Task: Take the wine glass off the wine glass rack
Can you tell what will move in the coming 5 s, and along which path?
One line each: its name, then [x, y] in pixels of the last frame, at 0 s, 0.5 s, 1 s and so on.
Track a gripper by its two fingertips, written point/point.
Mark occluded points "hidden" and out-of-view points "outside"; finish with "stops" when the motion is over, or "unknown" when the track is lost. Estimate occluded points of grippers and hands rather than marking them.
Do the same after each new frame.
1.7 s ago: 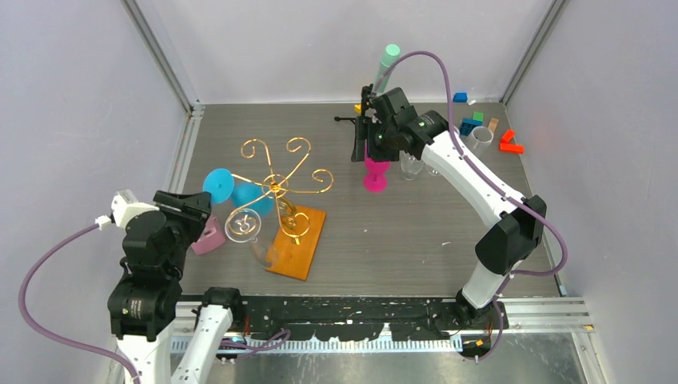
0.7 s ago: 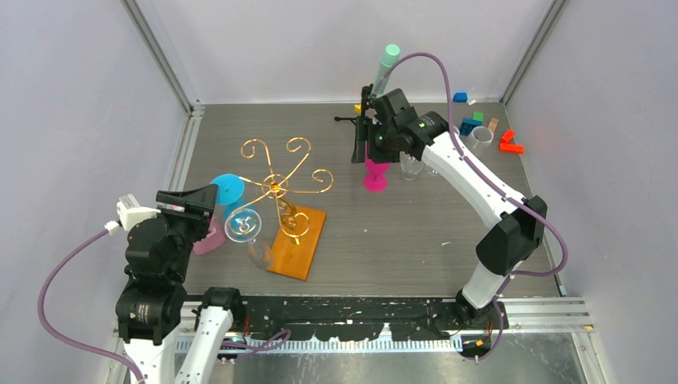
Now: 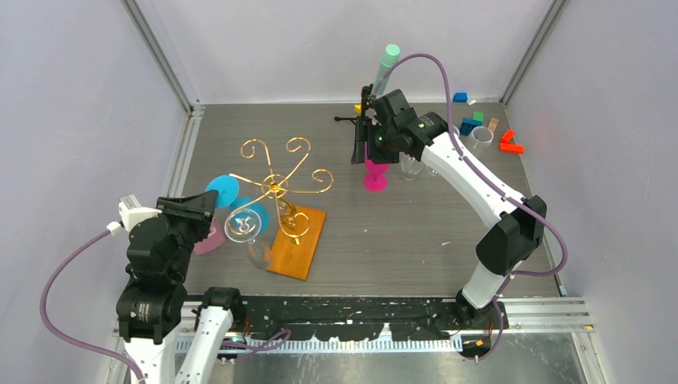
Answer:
blue plastic wine glass: [239, 206] [222, 210] [216, 199] [226, 187] [228, 196] [213, 214] [209, 168] [236, 106] [291, 74] [315, 70] [326, 76]
robot's left gripper: [212, 198]/[213, 190] [206, 192]/[206, 192] [204, 180]/[204, 179] [216, 168]/[216, 167] [217, 178]/[217, 177] [207, 195]/[207, 194] [164, 186]/[164, 186] [224, 84]/[224, 84] [253, 43]/[252, 43] [273, 48]/[272, 48] [275, 55]/[267, 48]
robot's right gripper: [354, 161]/[374, 162] [353, 162]/[373, 162] [353, 162]/[373, 163] [354, 162]/[374, 162] [353, 162]/[373, 162] [356, 163]/[376, 163] [355, 163]/[376, 165] [353, 145]/[375, 149] [346, 99]/[354, 109] [348, 79]/[343, 85] [351, 80]/[351, 80]

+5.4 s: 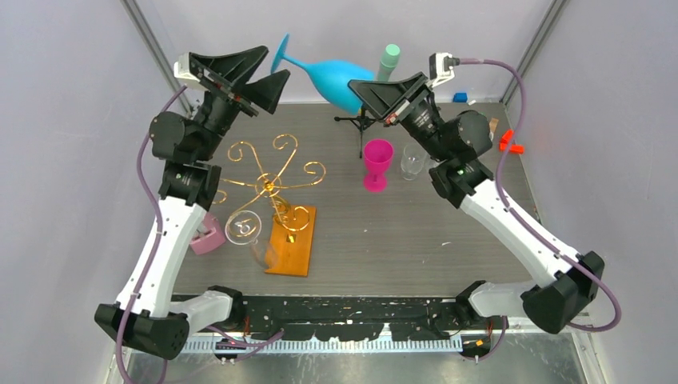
blue plastic wine glass: [333, 81] [379, 108] [366, 140] [355, 165] [352, 173] stops
robot's left gripper: [285, 70]/[264, 46] [265, 90]/[269, 75] [238, 110]/[261, 100] [215, 129]/[246, 121] [200, 136]/[235, 128] [197, 139]/[233, 131] [193, 145]/[230, 138] [193, 148]/[228, 139] [195, 180]/[226, 172] [200, 187]/[233, 180] [182, 190]/[215, 178]
robot's right gripper: [353, 82]/[353, 82] [384, 105]/[384, 105] [371, 132]/[371, 132] [343, 161]/[343, 161] [341, 166]/[342, 166] [334, 159]/[338, 158] [328, 153]/[338, 152] [342, 128]/[356, 130] [288, 200]/[299, 198] [265, 229]/[281, 226] [253, 222]/[268, 223]

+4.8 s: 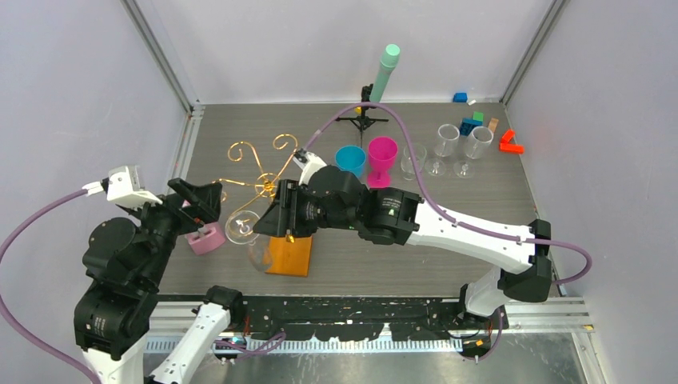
clear wine glass: [251, 240] [252, 240] [250, 238] [254, 236] [254, 234] [246, 230] [238, 227] [243, 225] [253, 222] [264, 220] [268, 222]
robot's left gripper: [186, 190]/[219, 180] [178, 191]/[212, 179] [176, 193]/[209, 181] [175, 193]/[209, 182] [177, 194]/[211, 182] [176, 194]/[210, 182] [173, 196]/[207, 184] [169, 199]/[203, 187] [176, 199]/[209, 190] [213, 200]/[241, 199] [247, 214]/[260, 215]
robot's right gripper: [255, 227]/[270, 227] [251, 223]/[261, 224] [253, 223]/[253, 223] [253, 222]/[256, 222] [255, 221]/[261, 221] [256, 221]/[256, 221] [246, 215]/[246, 215] [245, 208]/[245, 208] [256, 201]/[256, 201] [272, 203]/[272, 203] [280, 211]/[280, 211]

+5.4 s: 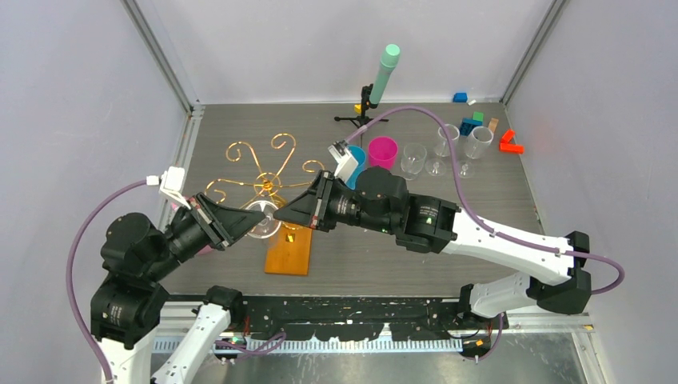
clear wine glass: [269, 226] [283, 229] [298, 223] [314, 191] [314, 174] [310, 180] [307, 189] [316, 183] [354, 159] [379, 156] [390, 179]
robot's left gripper: [263, 212]/[264, 211] [270, 214]/[270, 214] [279, 208]/[279, 208] [284, 161]/[284, 160] [271, 140]/[269, 139] [256, 146]/[255, 145] [244, 150]/[241, 149] [266, 145]/[232, 132] [263, 153]/[248, 146] [219, 154]/[241, 150] [192, 161]/[228, 154]
robot's right gripper: [277, 214]/[277, 214] [298, 218]/[308, 220] [354, 217]/[361, 216] [349, 213]/[363, 212] [348, 197]/[353, 192] [341, 211]/[341, 197] [343, 209]/[342, 208] [344, 208]/[344, 206] [366, 173]/[367, 172] [397, 173]/[399, 173] [381, 204]/[383, 203]

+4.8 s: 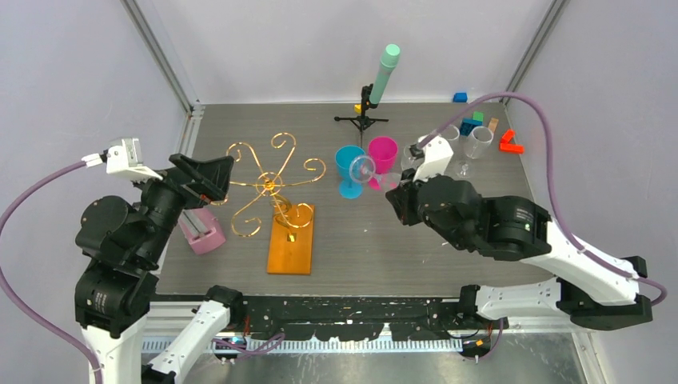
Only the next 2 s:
clear wine glass: [381, 177] [404, 183] [448, 185] [474, 186] [477, 186]
robot's left gripper: [198, 161]/[231, 154] [196, 159]/[235, 155] [203, 159]/[242, 159] [199, 164]/[239, 164] [163, 182]/[206, 178]
robot's right gripper: [390, 193]/[392, 192] [402, 192]/[404, 192] [453, 184]/[455, 185] [464, 175]/[476, 179] [469, 150]/[501, 162]

